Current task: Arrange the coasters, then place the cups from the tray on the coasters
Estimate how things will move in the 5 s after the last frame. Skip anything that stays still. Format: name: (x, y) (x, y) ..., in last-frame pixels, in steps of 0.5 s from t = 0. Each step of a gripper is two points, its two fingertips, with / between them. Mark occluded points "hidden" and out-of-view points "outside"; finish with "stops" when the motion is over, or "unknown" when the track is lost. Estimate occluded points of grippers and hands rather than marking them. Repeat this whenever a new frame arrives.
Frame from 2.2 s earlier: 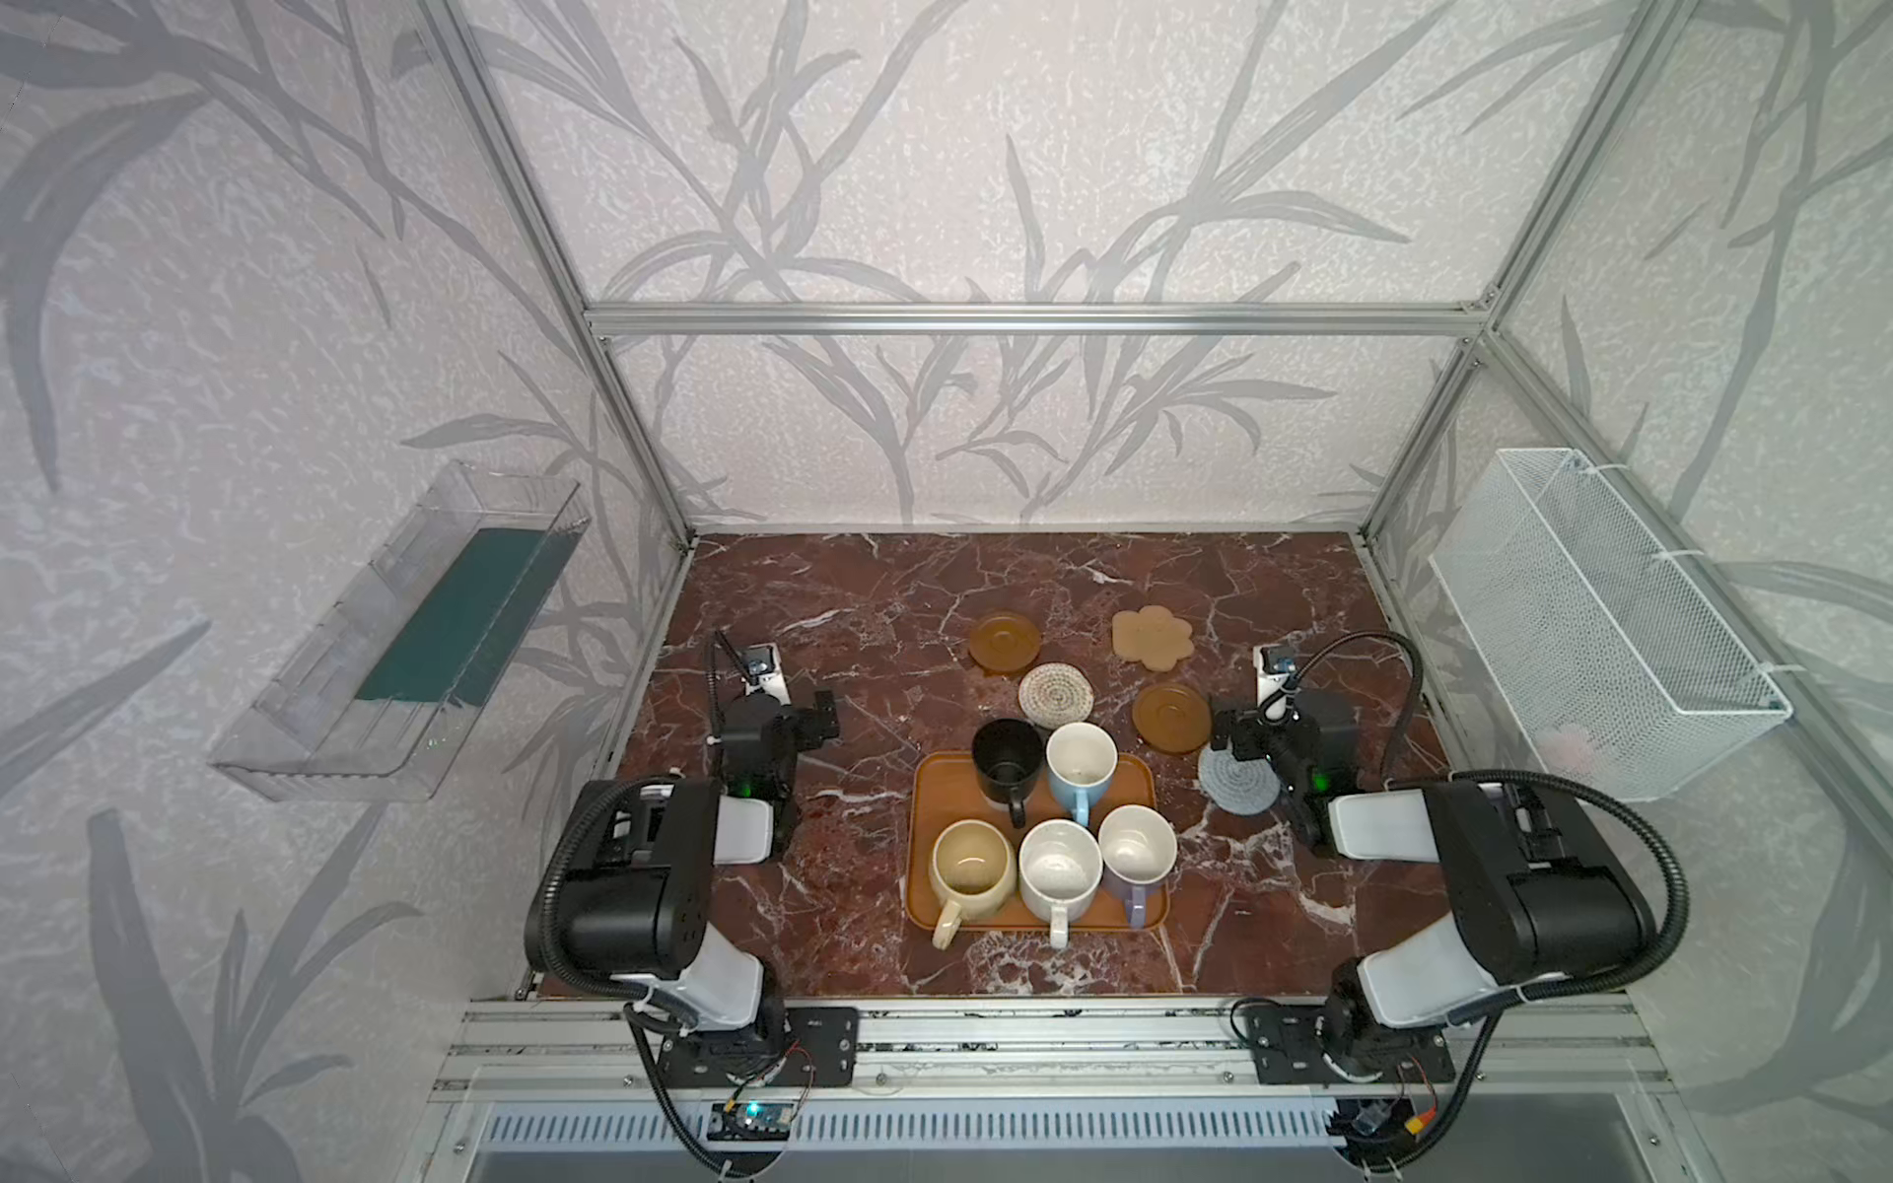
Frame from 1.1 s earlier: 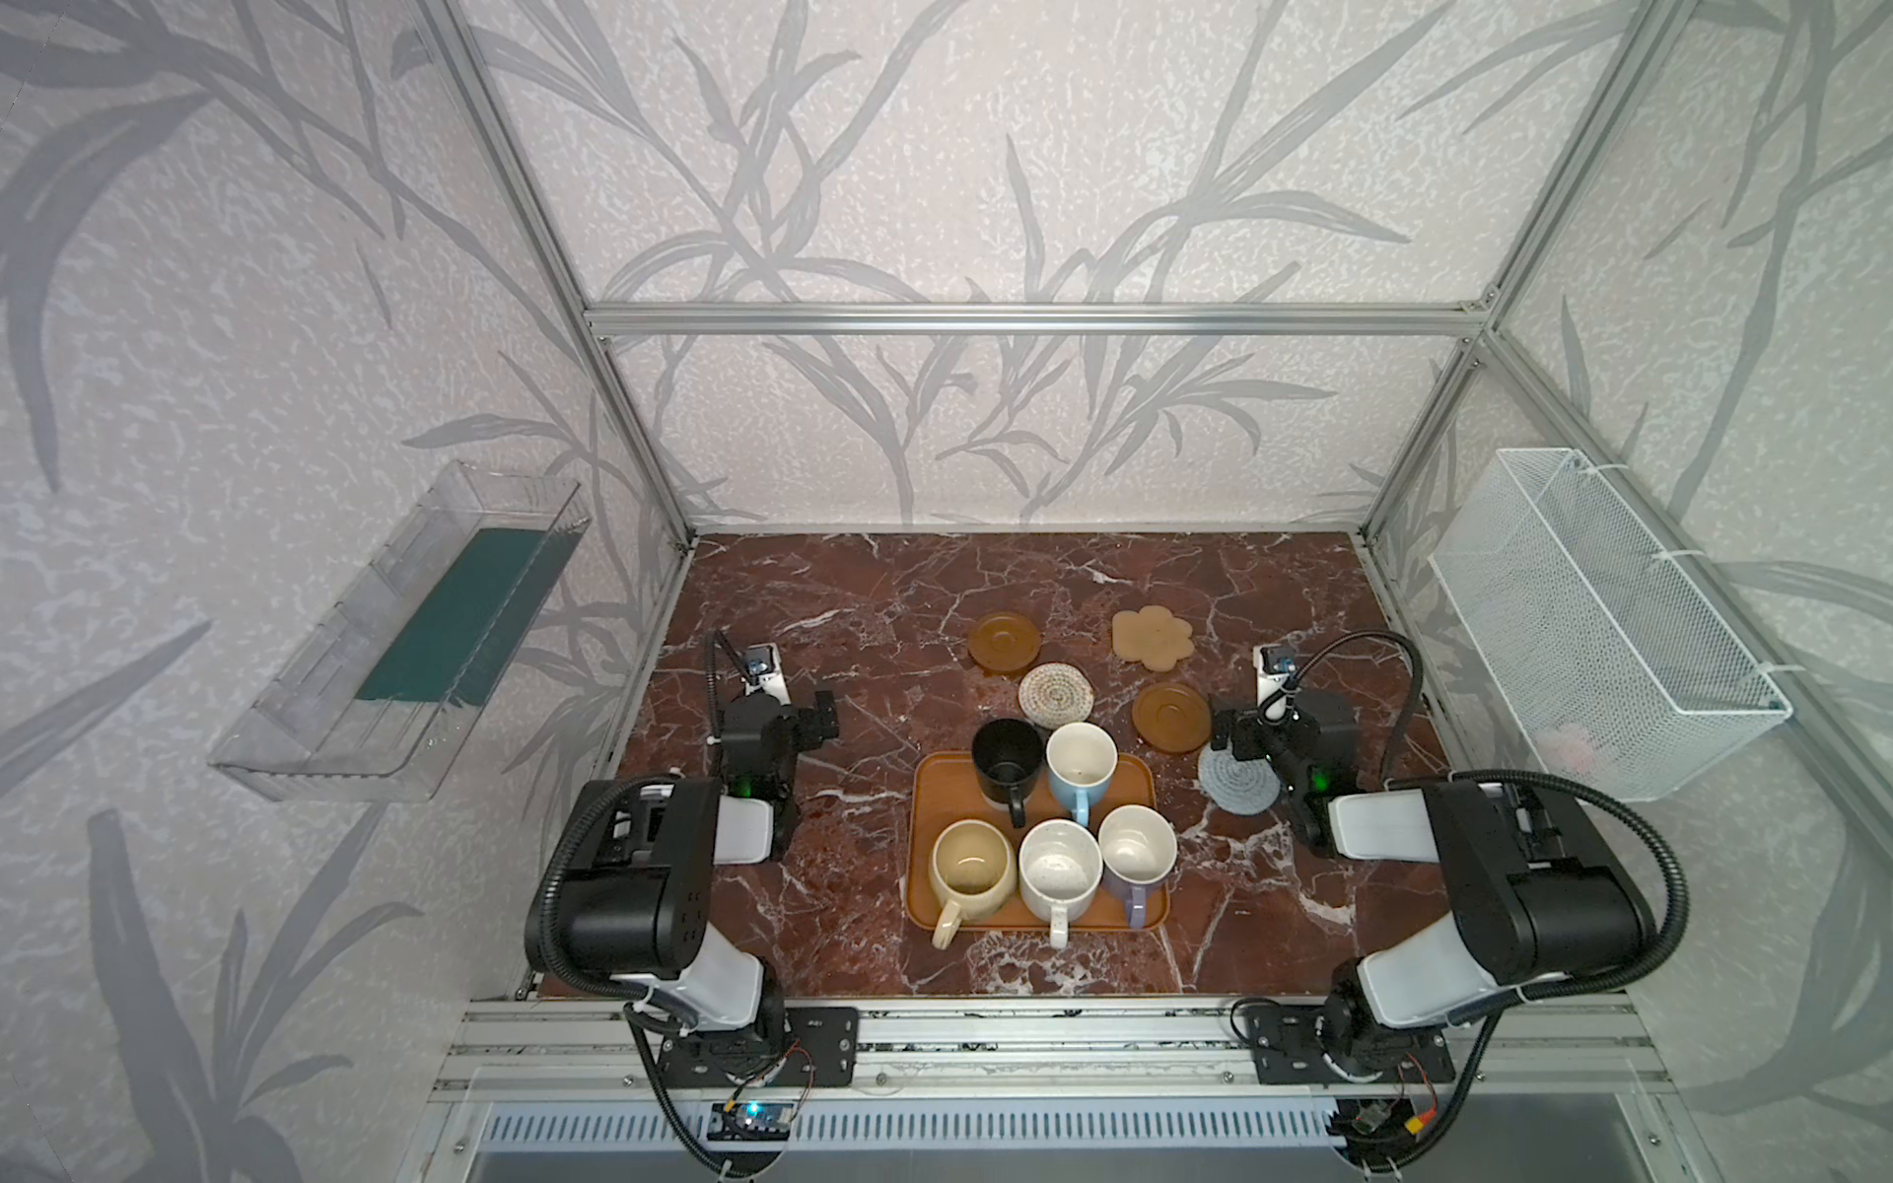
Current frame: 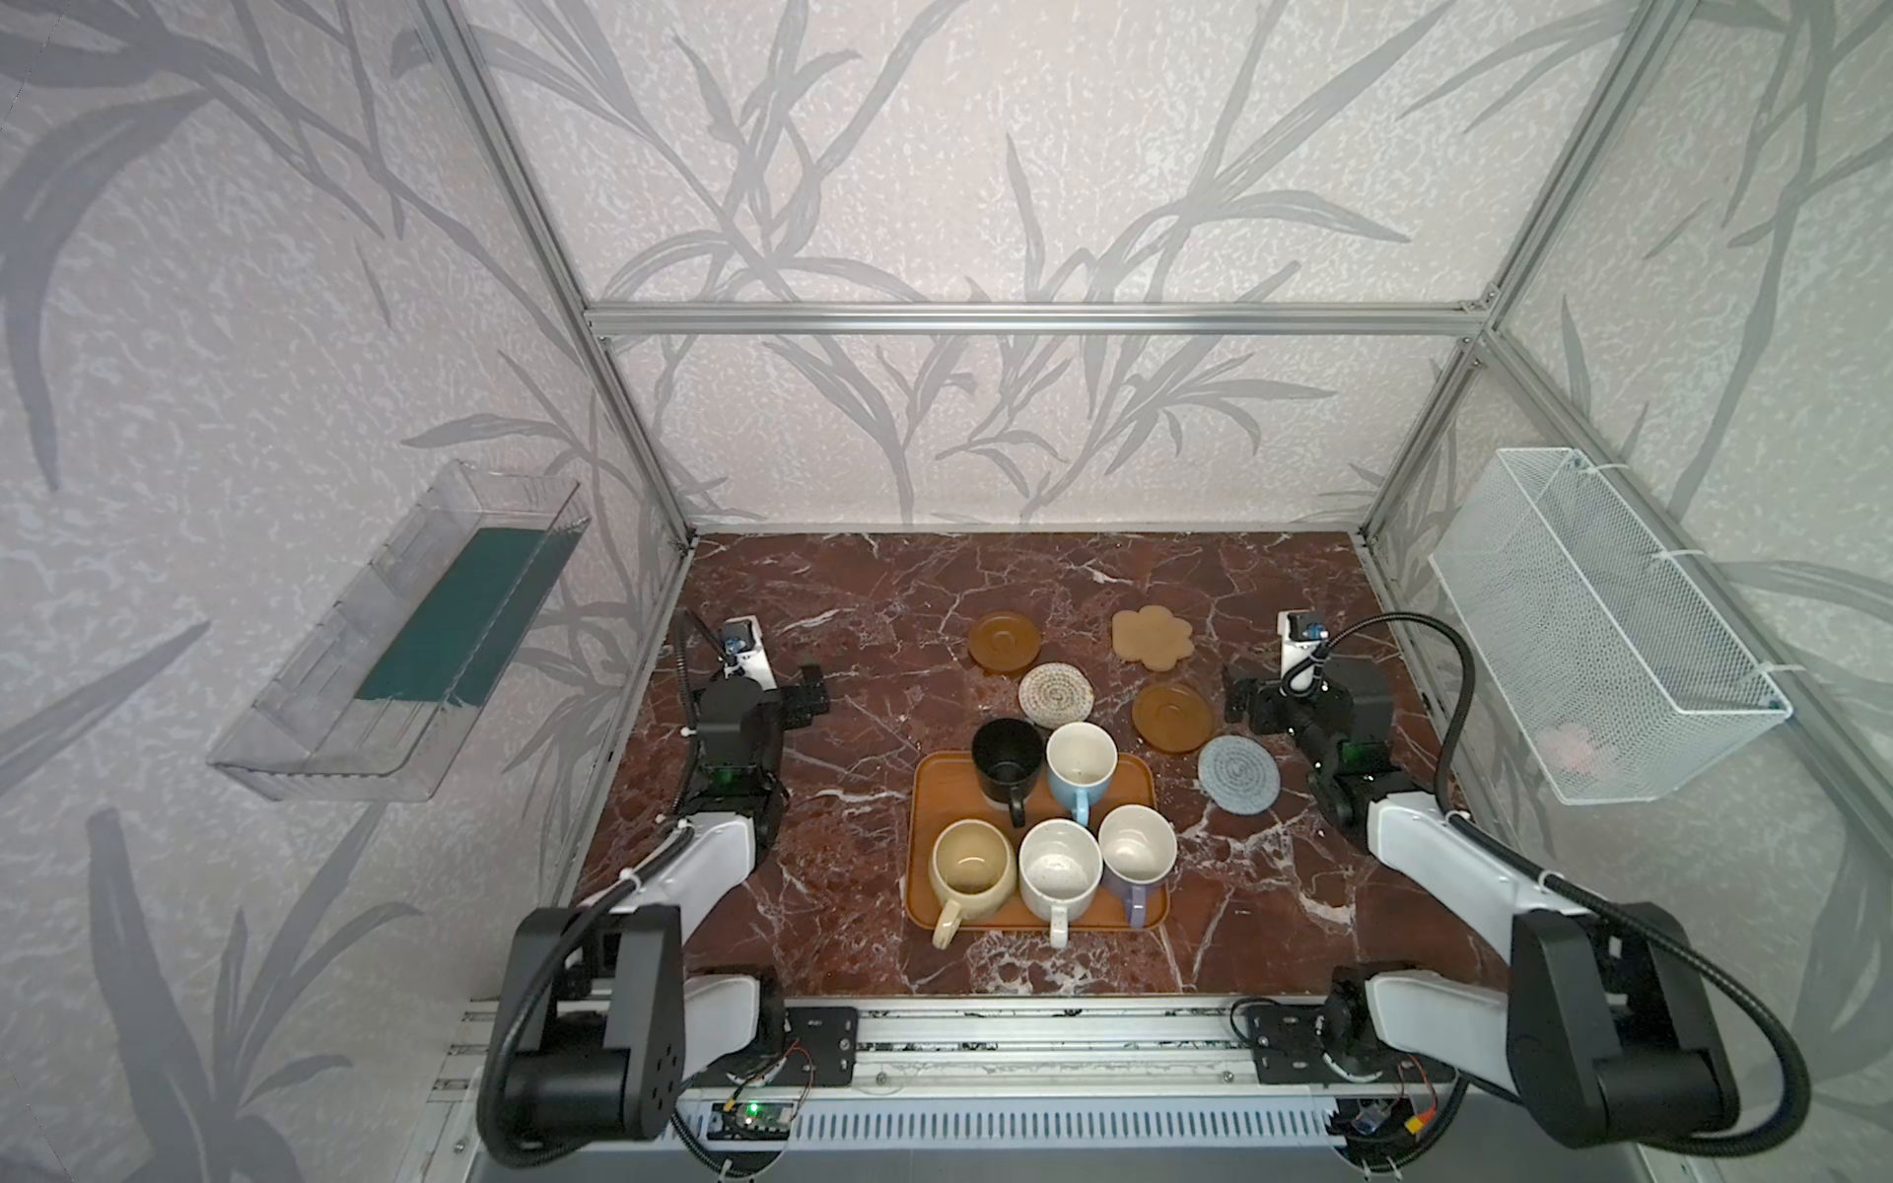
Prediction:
round brown wooden coaster: (1006, 642) (1006, 642) (1006, 642) (1006, 642) (1006, 642) (1004, 643) (978, 658) (932, 680) (911, 686) stops
robot's left gripper: (732, 664)/(808, 653) (773, 629)/(839, 604) (866, 644)/(932, 624) (927, 651)/(981, 642) (952, 659)/(993, 657) (957, 655)/(983, 653) (935, 665)/(952, 663) (874, 685)/(891, 680) (866, 682)/(885, 675) (860, 644)/(896, 630) (933, 655)/(973, 645)
robot's right gripper: (1224, 667)/(1297, 661) (1195, 671)/(1262, 671) (1173, 648)/(1240, 643) (1148, 643)/(1210, 635) (1145, 648)/(1206, 637) (1146, 648)/(1207, 636) (1146, 648)/(1207, 637) (1140, 659)/(1199, 649) (1113, 664)/(1168, 653) (1083, 670)/(1131, 663) (1073, 693)/(1123, 687)

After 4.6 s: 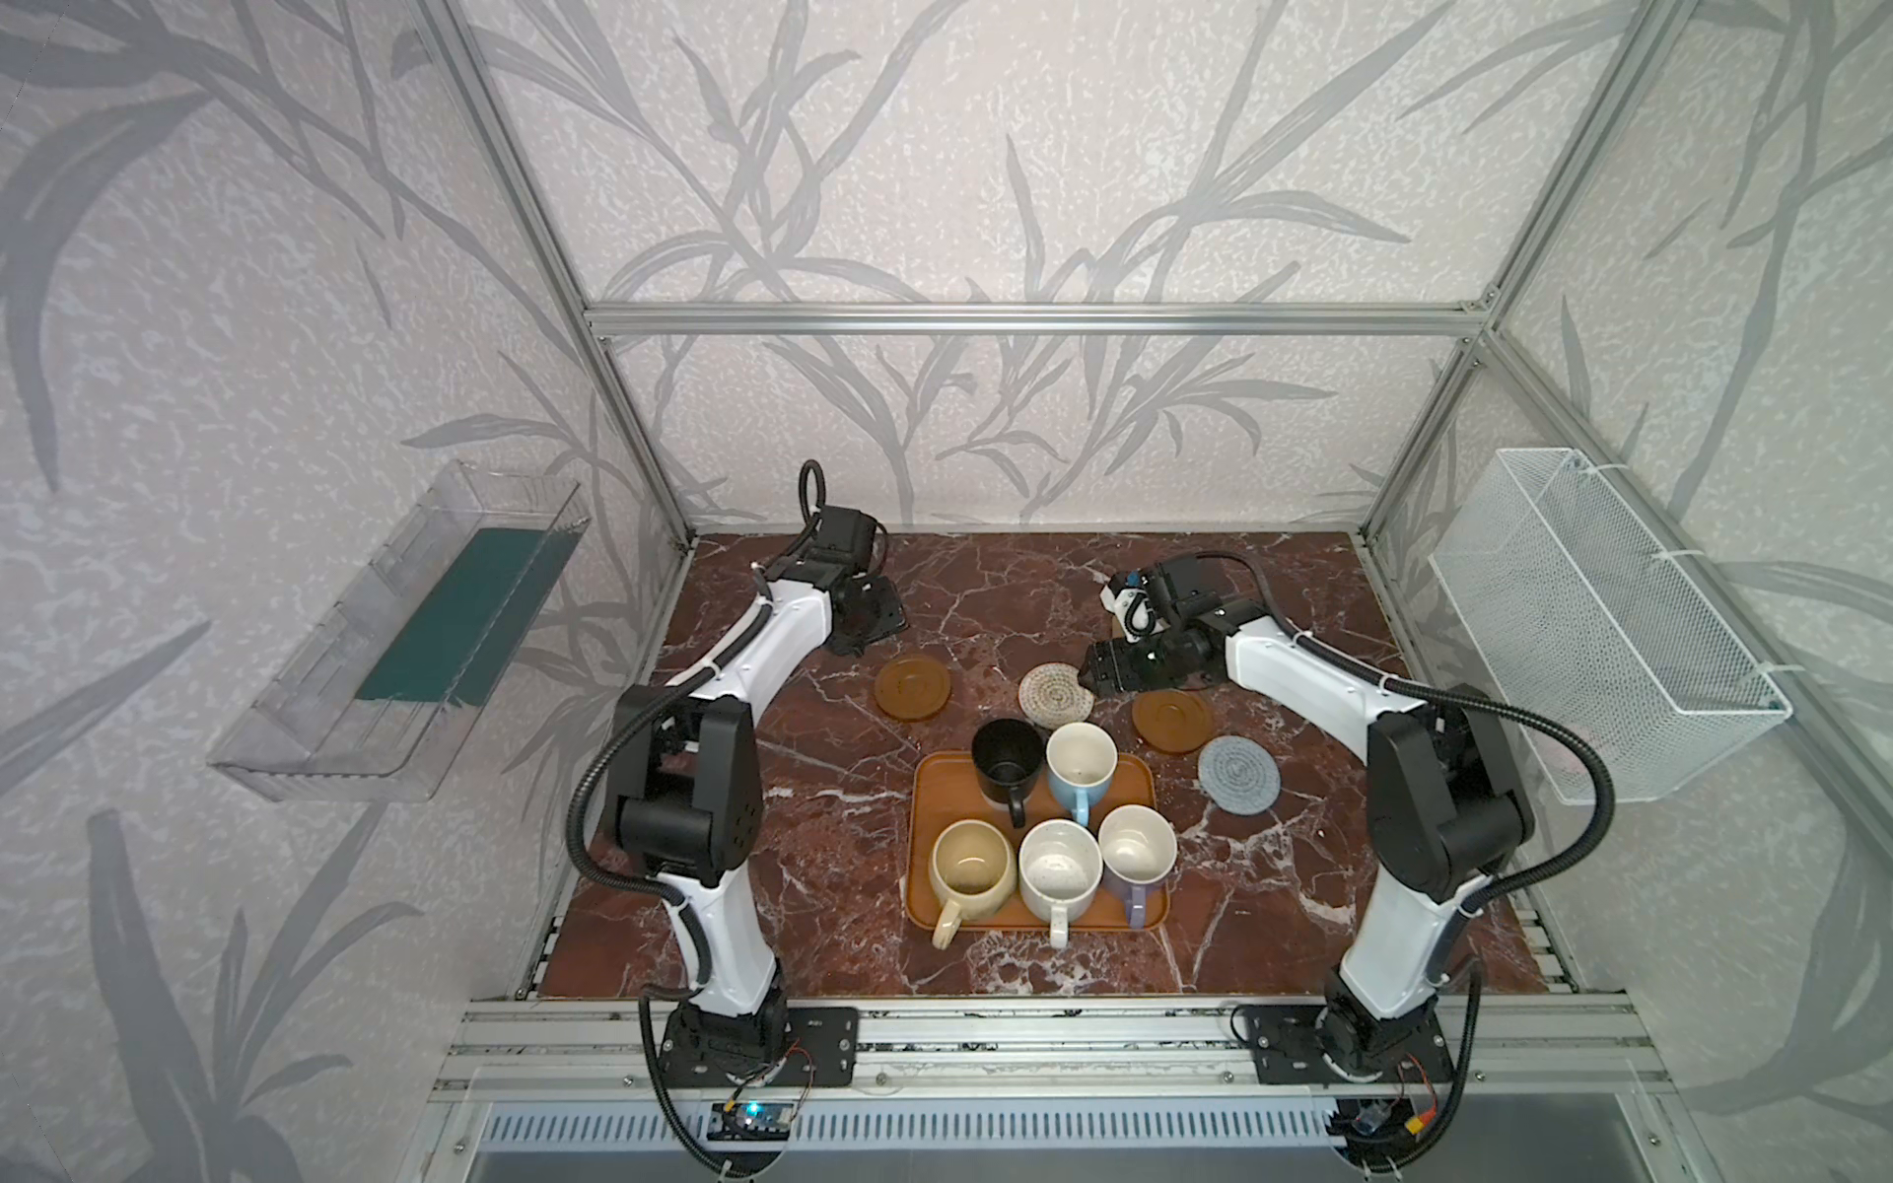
pale woven patterned coaster: (1056, 695) (1056, 695) (1056, 695) (1052, 693) (1029, 685) (1006, 680) stops
robot's left gripper: (864, 635)/(901, 620) (958, 652)/(1001, 643) (1001, 669)/(1045, 671) (1007, 678)/(1042, 687) (980, 670)/(1006, 676) (958, 670)/(984, 674) (951, 675)/(976, 679) (949, 674)/(975, 677) (937, 641)/(972, 642) (894, 654)/(965, 640) (906, 695)/(970, 673)
robot's right gripper: (1077, 680)/(1125, 674) (1080, 699)/(1132, 692) (1127, 685)/(1193, 682) (1143, 700)/(1209, 700) (1144, 698)/(1210, 698) (1143, 697)/(1208, 697) (1143, 697)/(1208, 697) (1143, 692)/(1209, 690) (1146, 686)/(1212, 684) (1143, 642)/(1208, 643) (1139, 624)/(1193, 622)

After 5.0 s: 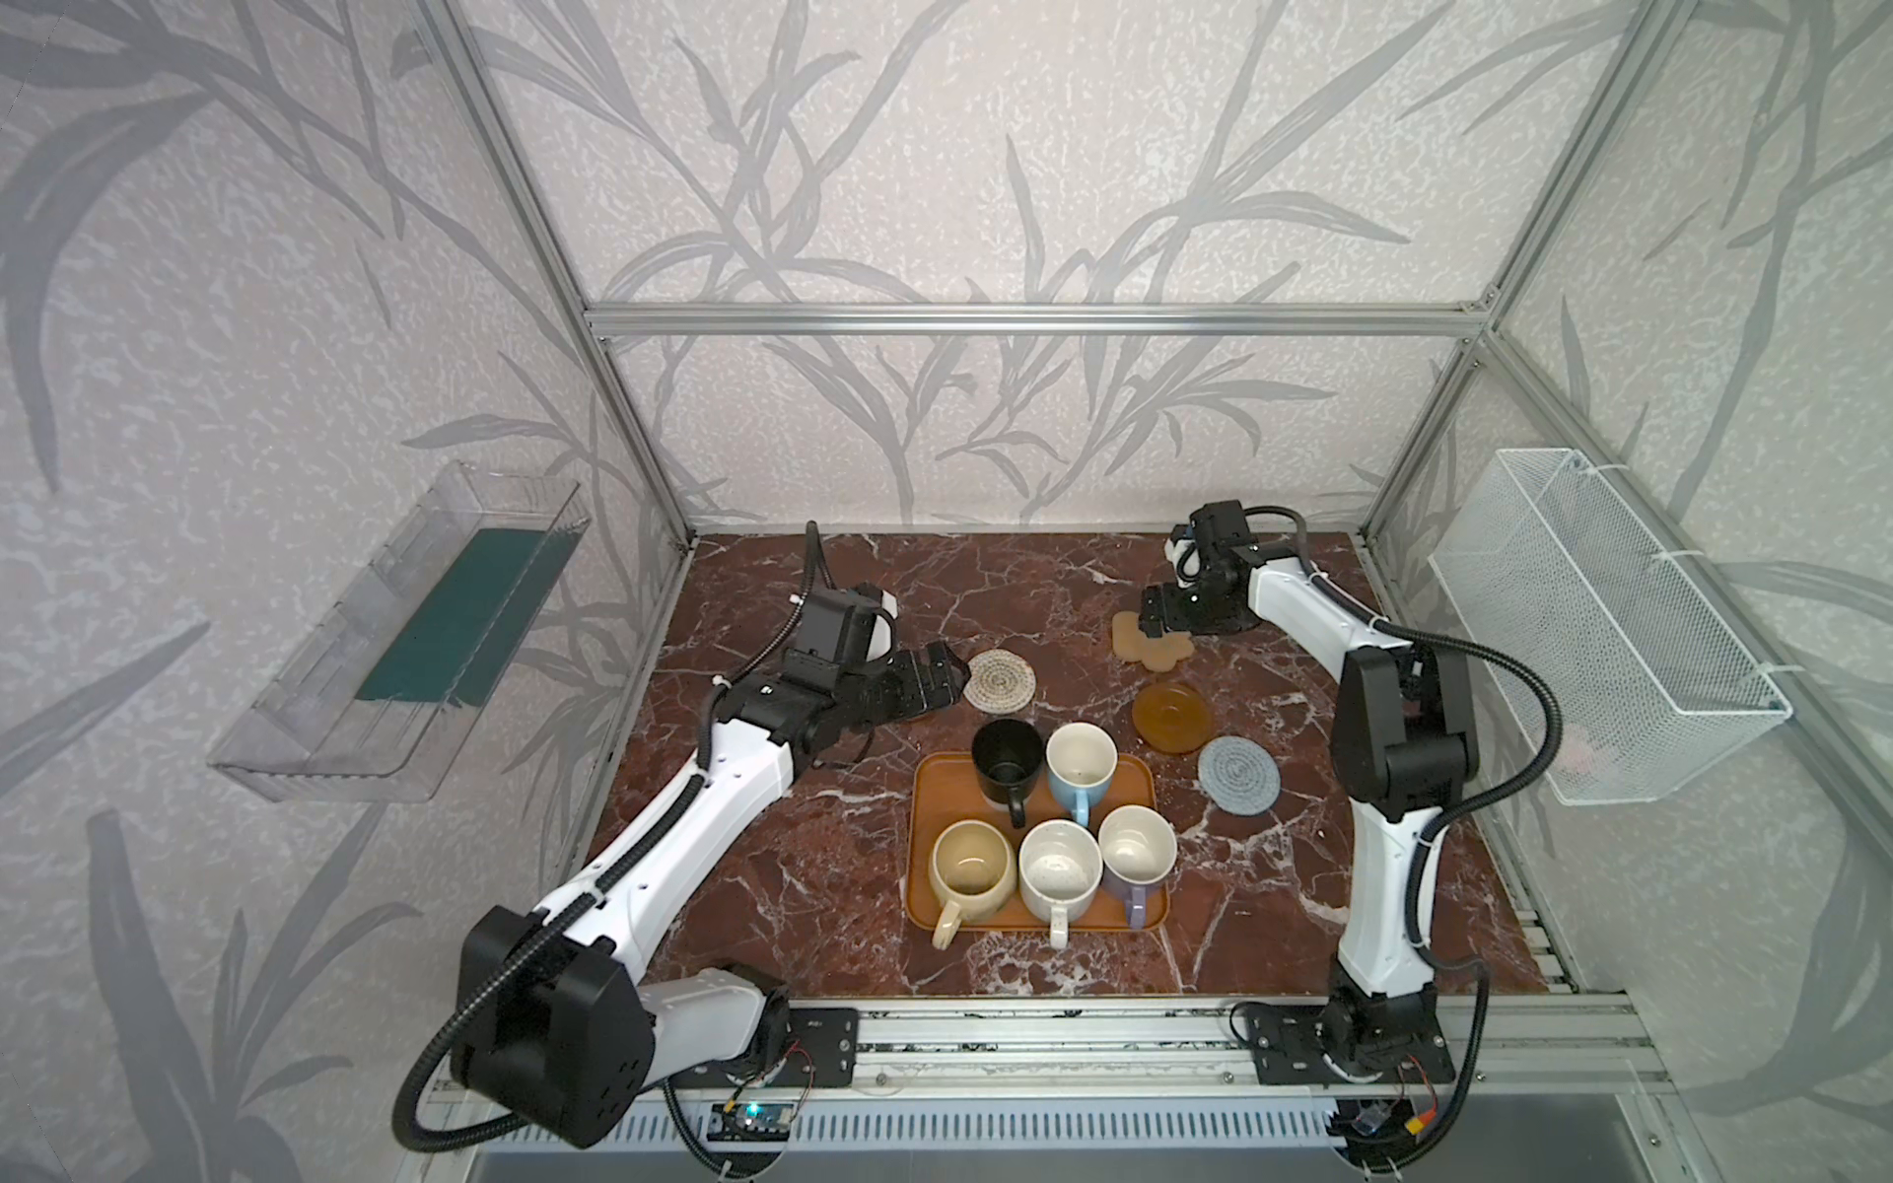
paw-shaped cork coaster: (1151, 636) (1151, 636) (1135, 641) (1113, 653) (1094, 677) stops
robot's left gripper: (906, 695)/(970, 673) (926, 698)/(984, 672) (930, 697)/(988, 671) (929, 704)/(988, 679) (929, 704)/(987, 680) (925, 708)/(985, 685) (925, 707)/(985, 685) (930, 706)/(989, 683) (925, 650)/(988, 632) (970, 648)/(1030, 641) (1008, 680)/(1075, 673)
robot's right gripper: (1139, 624)/(1193, 622) (1133, 631)/(1178, 623) (1120, 645)/(1160, 634) (1093, 667)/(1124, 646) (1083, 693)/(1107, 667) (1078, 703)/(1107, 672) (1085, 712)/(1123, 698) (1081, 704)/(1116, 692) (1084, 658)/(1143, 636) (1156, 707)/(1226, 701) (1152, 731)/(1202, 733)

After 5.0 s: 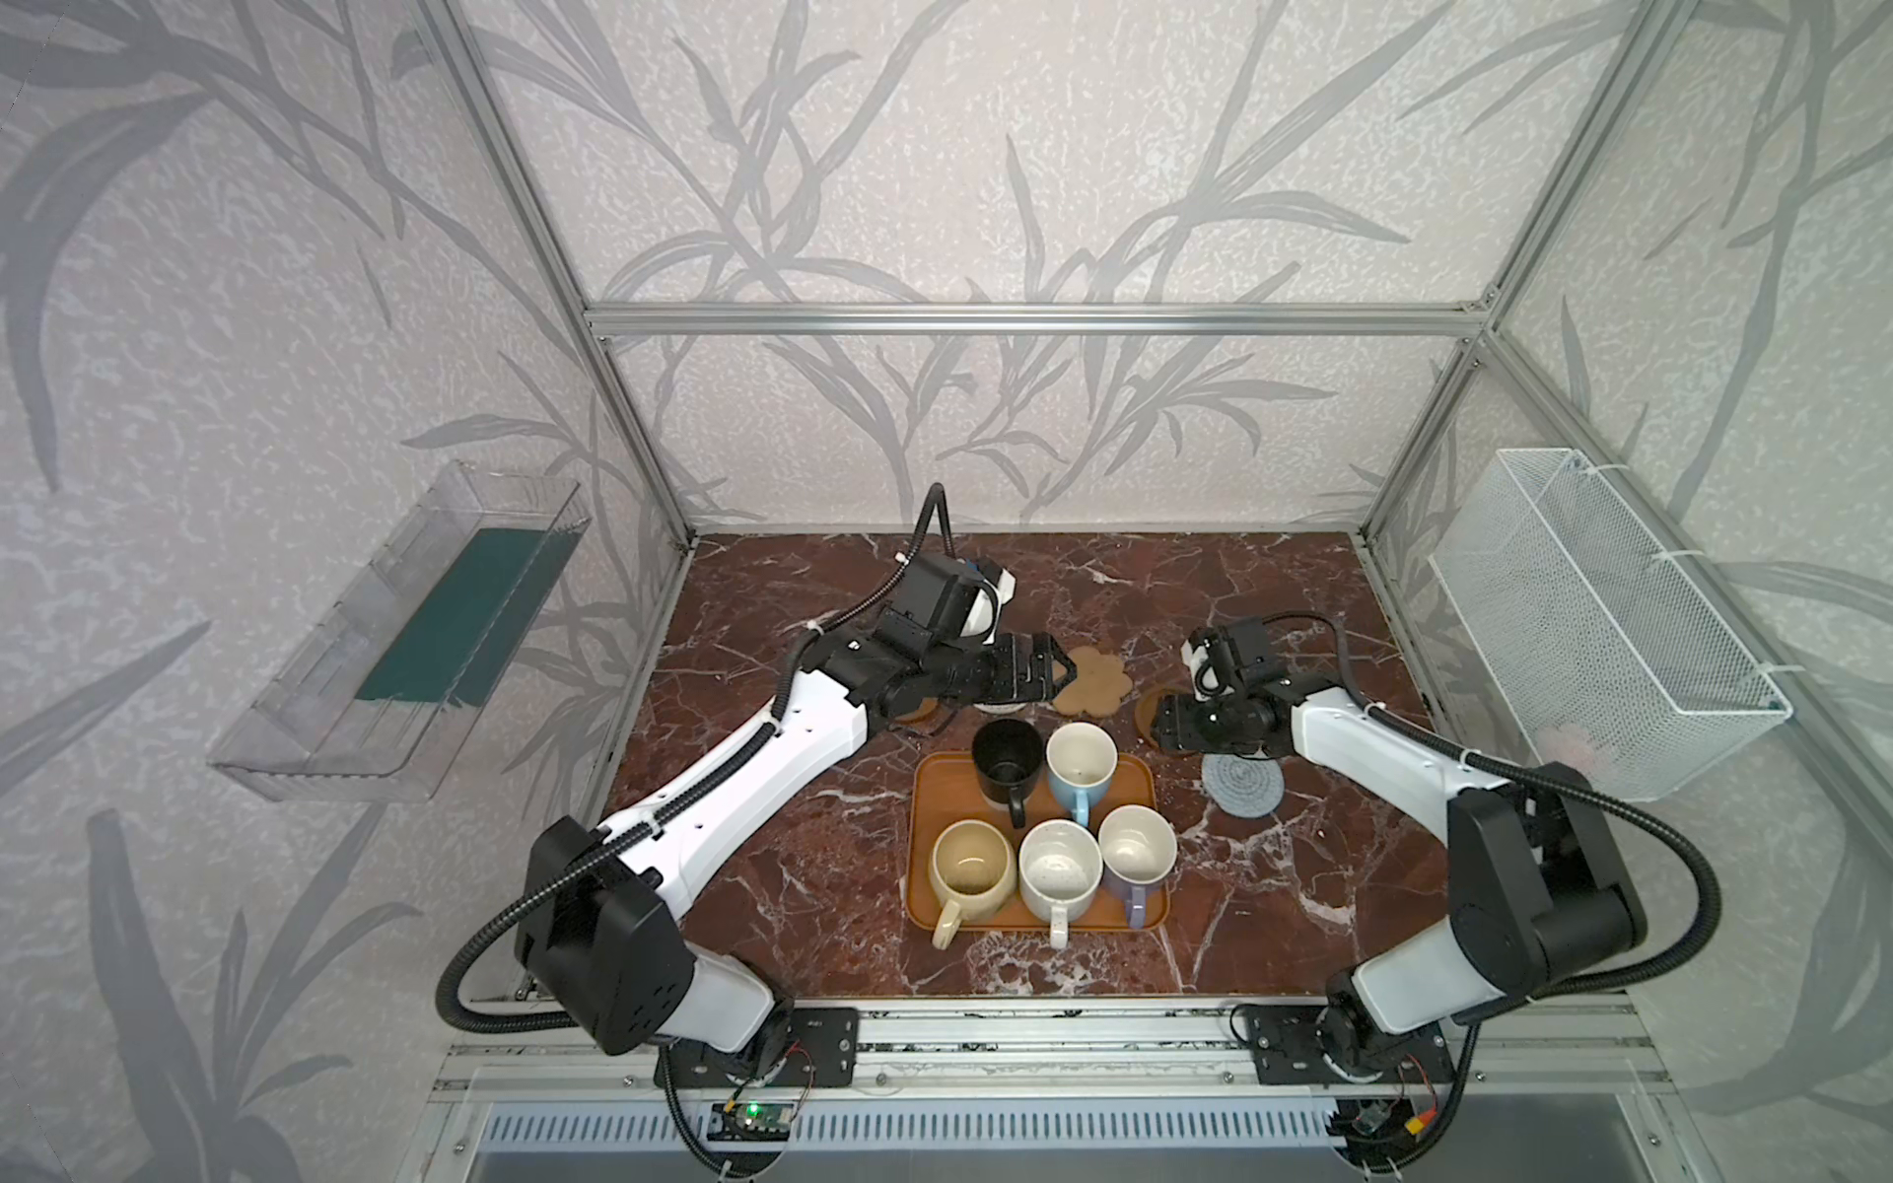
robot's left gripper: (1008, 680)/(1075, 673) (1011, 684)/(1077, 677) (1014, 683)/(1080, 675) (1014, 682)/(1079, 674) (1013, 682)/(1079, 674) (1012, 680)/(1079, 671) (1005, 671)/(1073, 662) (992, 680)/(1055, 677) (997, 713)/(1056, 703) (1007, 722)/(1065, 711) (1008, 724)/(1066, 714)
robot's right gripper: (1152, 731)/(1202, 733) (1137, 726)/(1180, 726) (1136, 720)/(1171, 717) (1145, 700)/(1174, 698) (1136, 688)/(1163, 686) (1134, 685)/(1160, 683) (1139, 656)/(1181, 654) (1200, 704)/(1277, 705) (1208, 766)/(1272, 773) (1210, 787)/(1250, 794) (1229, 762)/(1266, 768)

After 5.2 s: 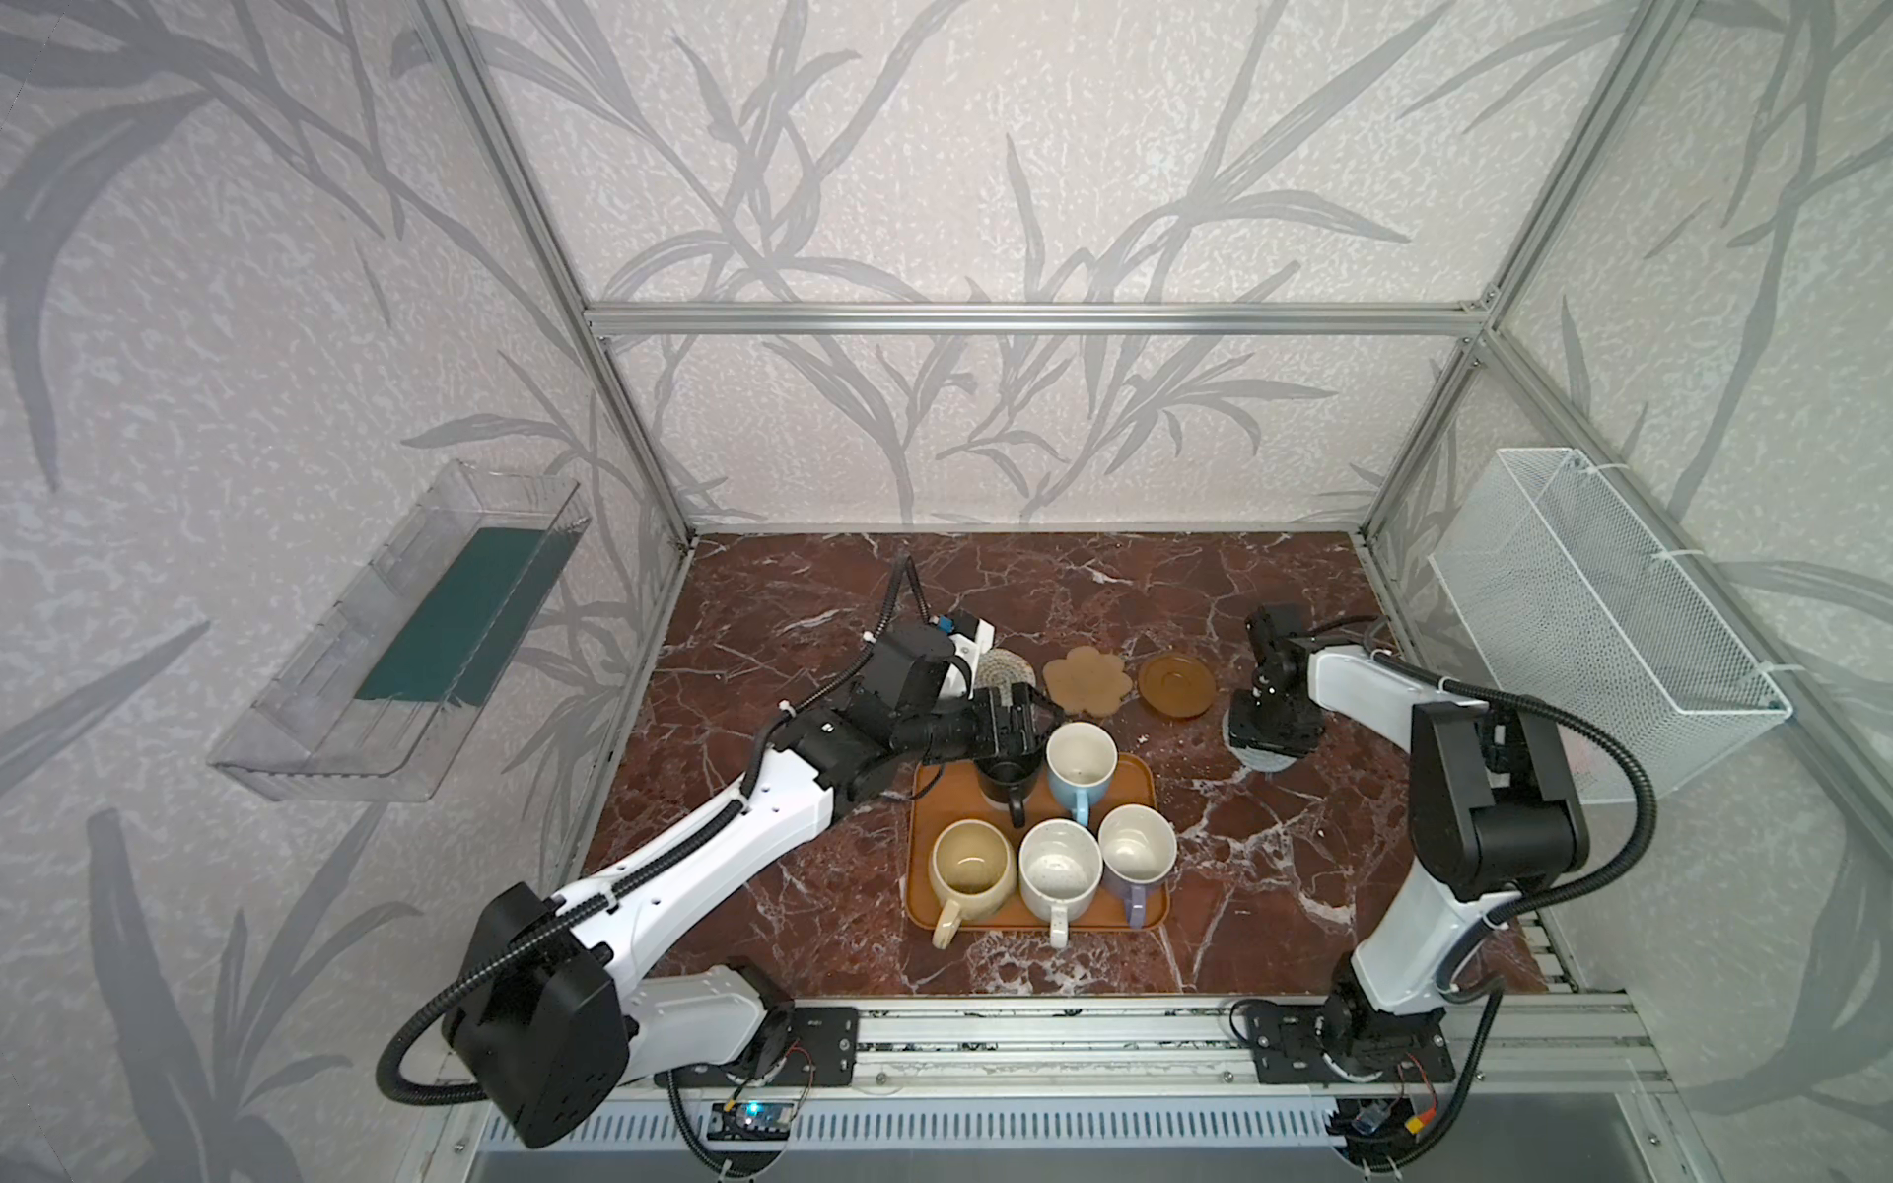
blue-grey round coaster: (1263, 736) (1263, 710) stops
robot's left gripper: (1004, 727)/(1064, 718) (998, 724)/(1059, 716) (1000, 720)/(1061, 712) (1000, 720)/(1061, 712) (997, 720)/(1058, 712) (991, 721)/(1054, 713) (974, 730)/(1037, 721) (968, 766)/(1038, 770) (969, 780)/(1033, 789) (979, 787)/(1024, 794) (988, 784)/(1016, 788)
robot's right gripper: (1238, 743)/(1274, 750) (1238, 715)/(1273, 720) (1237, 707)/(1269, 712) (1237, 707)/(1267, 711) (1240, 739)/(1278, 745) (1237, 735)/(1271, 741) (1229, 720)/(1302, 733) (1213, 720)/(1285, 735) (1203, 725)/(1272, 742) (1180, 725)/(1237, 737) (1173, 727)/(1228, 738)

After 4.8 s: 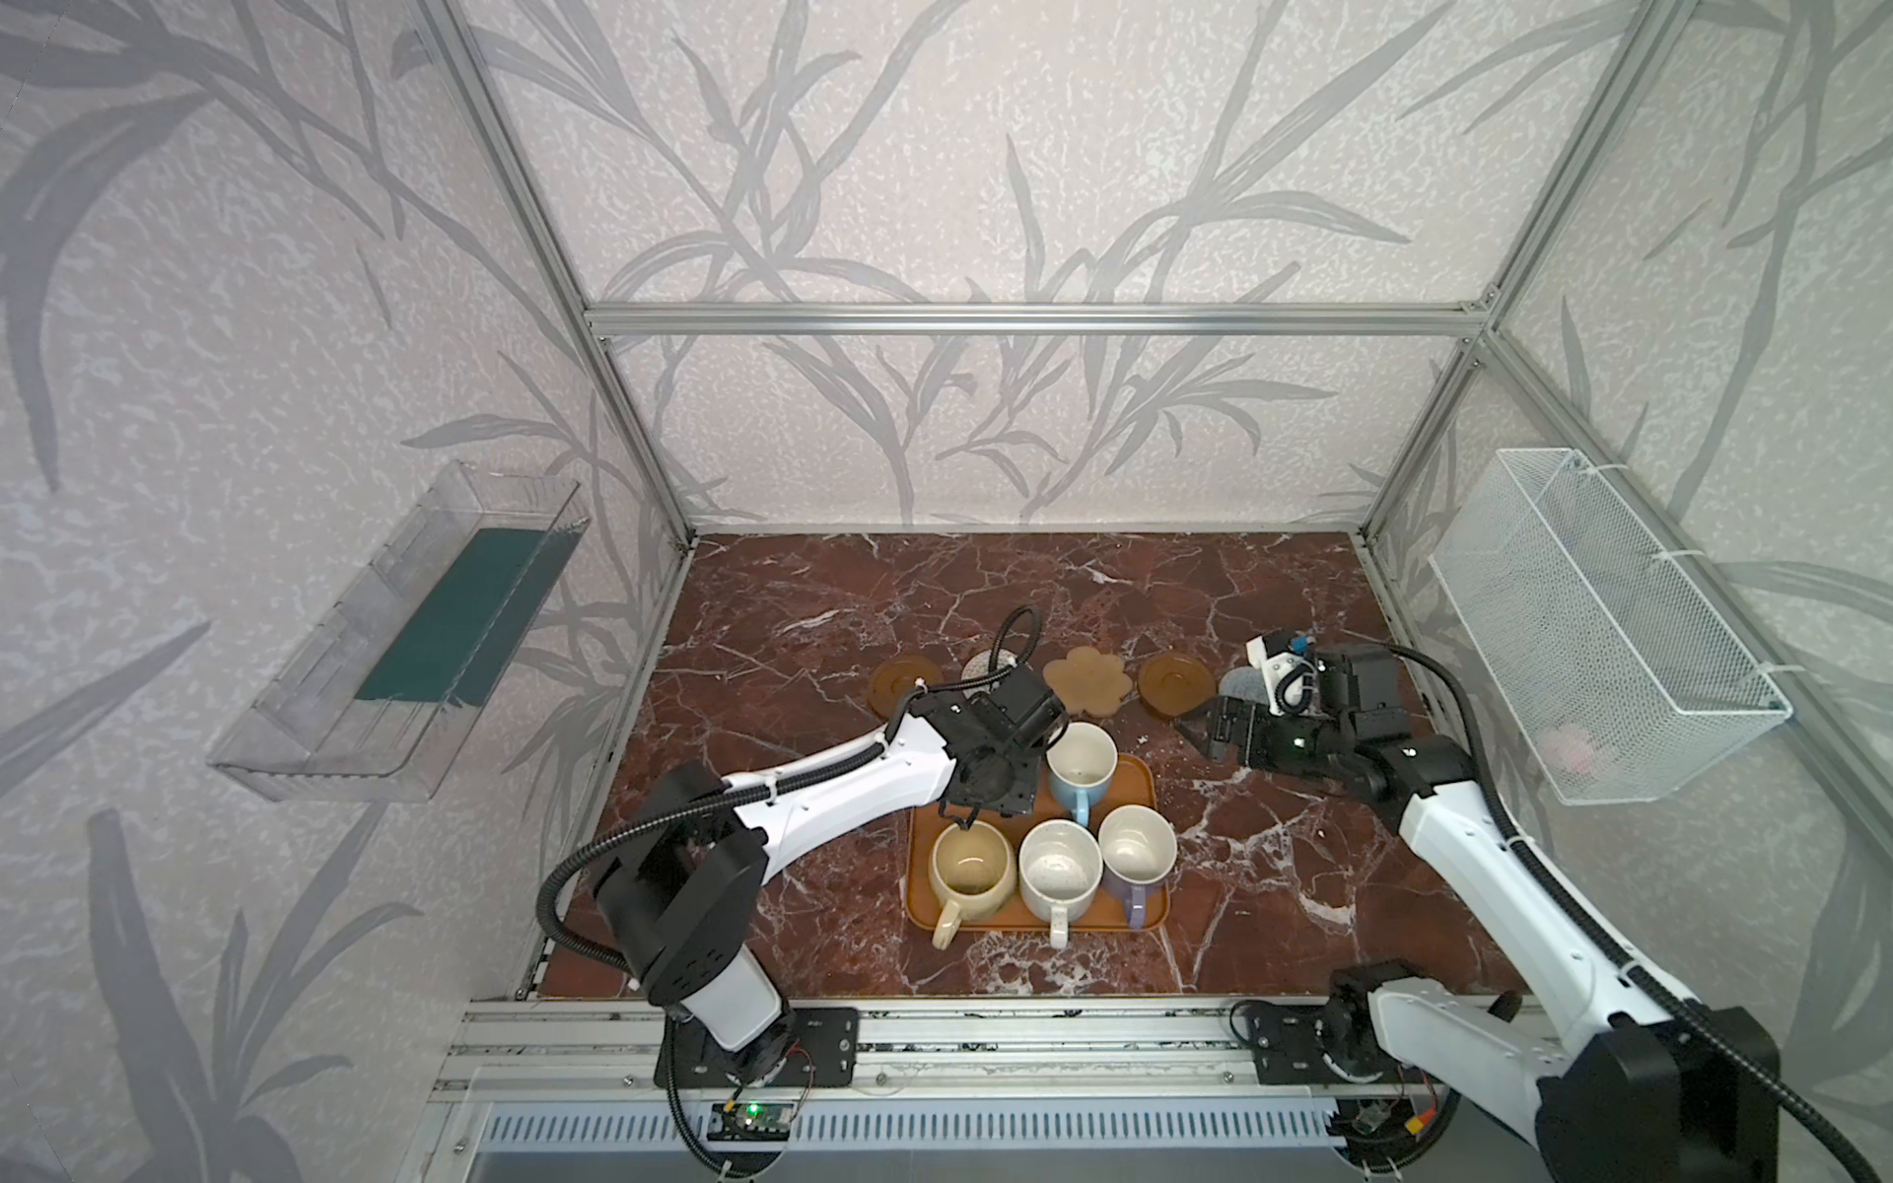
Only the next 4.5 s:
black mug: (1009, 760) (1009, 756) (1007, 744) (985, 713) (942, 675) (910, 651) stops
robot's left gripper: (984, 786)/(1019, 791) (997, 784)/(1011, 785) (996, 782)/(1007, 783) (976, 754)/(988, 755) (912, 714)/(923, 714) (892, 692)/(903, 692) (893, 689)/(903, 689) (892, 694)/(902, 694) (881, 702)/(912, 702) (855, 679)/(929, 670)
robot's right gripper: (1176, 724)/(1231, 736) (1167, 724)/(1222, 735) (1158, 726)/(1212, 733) (1120, 741)/(1171, 732) (1067, 730)/(1122, 715) (1029, 703)/(1088, 695) (1031, 701)/(1090, 695) (1032, 702)/(1091, 696) (1032, 703)/(1092, 696) (1050, 727)/(1116, 719)

